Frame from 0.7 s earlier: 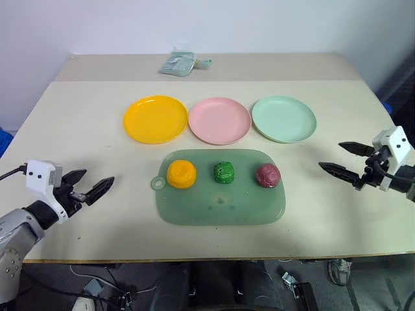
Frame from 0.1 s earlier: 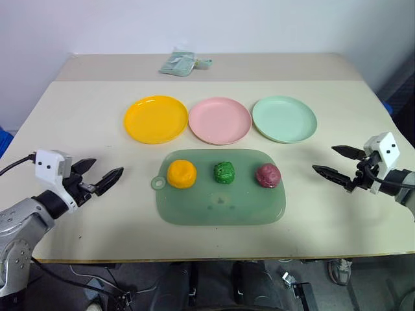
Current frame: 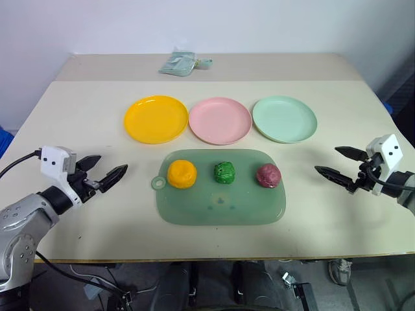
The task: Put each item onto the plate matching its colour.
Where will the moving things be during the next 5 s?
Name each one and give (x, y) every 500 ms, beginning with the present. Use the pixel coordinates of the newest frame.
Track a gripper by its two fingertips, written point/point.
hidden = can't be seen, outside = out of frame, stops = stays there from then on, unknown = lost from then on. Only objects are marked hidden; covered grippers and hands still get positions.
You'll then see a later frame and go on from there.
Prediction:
yellow-orange ball: (182, 174) (182, 173) (183, 172) (178, 157) (162, 131) (152, 118) (152, 119) (152, 119) (150, 120) (148, 120) (146, 121)
green textured ball: (224, 172) (224, 172) (224, 172) (224, 172) (227, 173) (228, 173) (228, 173) (232, 168) (251, 145) (270, 121) (283, 125)
left gripper: (101, 155)/(128, 165) (132, 157)/(152, 172) (162, 158)/(177, 179) (176, 147)/(188, 168) (162, 122)/(175, 139) (146, 107)/(164, 119) (152, 127)/(174, 142) (178, 162)/(194, 186) (177, 164)/(193, 189) stops
right gripper: (335, 148)/(314, 167) (321, 159)/(302, 180) (307, 169)/(290, 193) (295, 176)/(280, 201) (280, 167)/(265, 194) (268, 157)/(253, 184) (253, 154)/(239, 181) (238, 157)/(226, 182) (256, 136)/(243, 155) (274, 115)/(261, 127) (290, 108)/(272, 122)

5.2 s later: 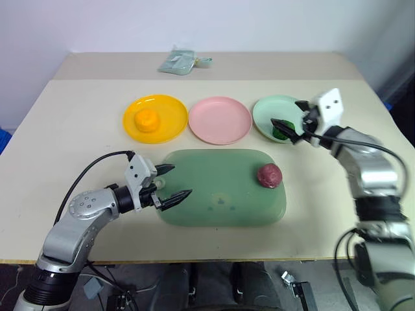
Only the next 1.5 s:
green textured ball: (283, 130) (281, 129) (277, 127) (275, 126)
purple-red ball: (269, 176) (270, 176) (234, 129) (219, 125)
left gripper: (175, 167)/(193, 190) (178, 164)/(194, 189) (161, 161)/(181, 182) (147, 161)/(170, 179)
right gripper: (294, 102)/(270, 119) (274, 153)/(260, 174) (237, 121)/(222, 135) (229, 107)/(211, 127)

